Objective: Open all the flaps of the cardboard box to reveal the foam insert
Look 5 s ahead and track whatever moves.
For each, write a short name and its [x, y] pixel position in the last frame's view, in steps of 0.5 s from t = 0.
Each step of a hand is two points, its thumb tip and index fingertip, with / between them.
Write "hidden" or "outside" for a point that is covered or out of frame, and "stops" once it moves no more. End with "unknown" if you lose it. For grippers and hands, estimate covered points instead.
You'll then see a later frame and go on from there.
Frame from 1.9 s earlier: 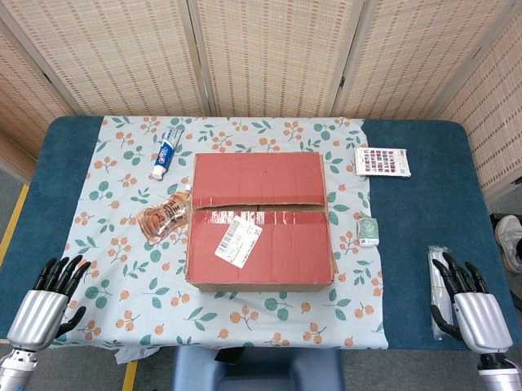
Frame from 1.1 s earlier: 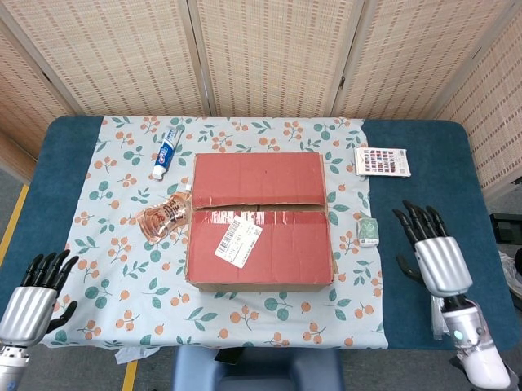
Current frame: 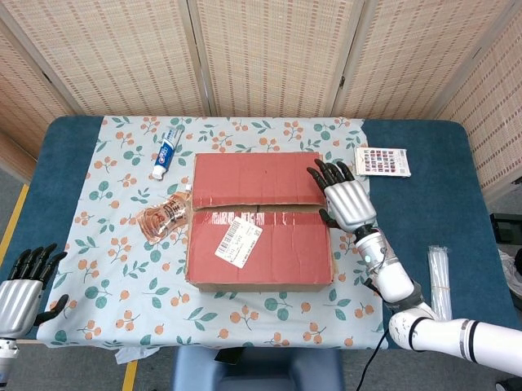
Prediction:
cardboard box with red flaps: [259, 222] [259, 222] [259, 222] [259, 207] [259, 210] [259, 219] stops
left robot hand: [66, 295]/[67, 253] [64, 295]/[64, 252] [59, 291]/[57, 249] [52, 288]/[48, 245] [50, 287]/[44, 244] [55, 287]/[51, 246] [61, 288]/[58, 244] stops
right robot hand: [321, 209]/[308, 168] [315, 201]/[300, 154] [315, 167]/[305, 120] [319, 130]/[315, 83] [319, 124]/[316, 77] [331, 166]/[327, 120] [327, 191]/[325, 161] [324, 202]/[317, 187] [318, 210]/[309, 199] [312, 219]/[302, 208] [316, 234]/[305, 214]

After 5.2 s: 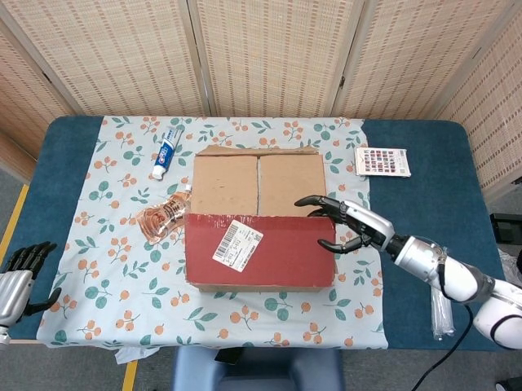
cardboard box with red flaps: [259, 222] [259, 222] [259, 256] [259, 246] stops
left robot hand: [60, 288]/[56, 244] [62, 288]/[60, 244] [62, 286]/[60, 245] [60, 285]/[60, 249] [57, 285]/[58, 254] [56, 285]/[58, 255] [54, 284]/[56, 254] [53, 284]/[55, 254] [50, 284]/[53, 252] stops
right robot hand: [318, 240]/[308, 216] [319, 291]/[301, 263] [333, 321]/[317, 293] [324, 282]/[317, 270] [285, 237]/[294, 228] [260, 234]/[272, 217] [252, 233]/[262, 213] [249, 235]/[259, 212] [245, 238]/[256, 214] [246, 236]/[260, 214] [251, 234]/[266, 213]

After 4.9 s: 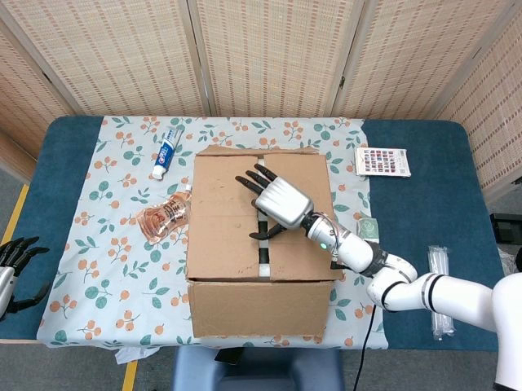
left robot hand: [47, 283]/[50, 250] [51, 283]/[52, 249] [58, 283]/[59, 249] [67, 282]/[70, 249] [82, 273]/[88, 243] [127, 248]/[142, 232] [182, 235]/[200, 234] [233, 236]/[247, 238] [254, 229]/[264, 231] [258, 226]/[265, 228] [256, 226]/[262, 228]
right robot hand: [250, 235]/[265, 214] [260, 230]/[277, 208] [288, 225]/[311, 204] [334, 230]/[361, 212] [385, 246]/[409, 226] [445, 255]/[463, 229] [502, 259]/[519, 237] outside outside outside outside

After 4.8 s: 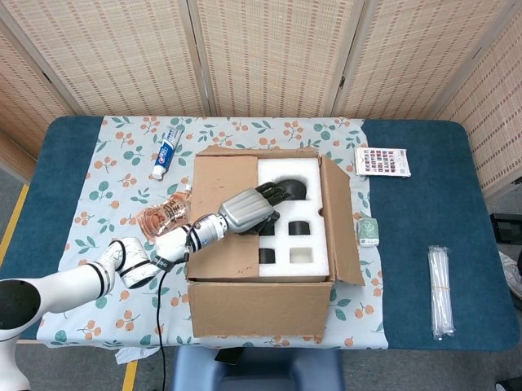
cardboard box with red flaps: [269, 241] [269, 241] [266, 240] [265, 239] [265, 239] [265, 238] [265, 238] [253, 234] [252, 234] [259, 238] [259, 238]
left robot hand: [258, 227]/[264, 229] [253, 224]/[258, 226] [247, 222]/[252, 222] [245, 223]/[251, 221] [239, 217]/[243, 215] [228, 207]/[232, 206] [200, 191]/[206, 186] [157, 168]/[166, 161] [111, 161]/[122, 141] [61, 194]/[63, 156] [25, 237]/[13, 193]
right robot hand: outside outside outside outside outside [500, 254]/[489, 244] [496, 253]/[484, 244] [495, 253]/[484, 245] [499, 253]/[492, 239] [504, 250]/[506, 222] [505, 248]/[516, 208]

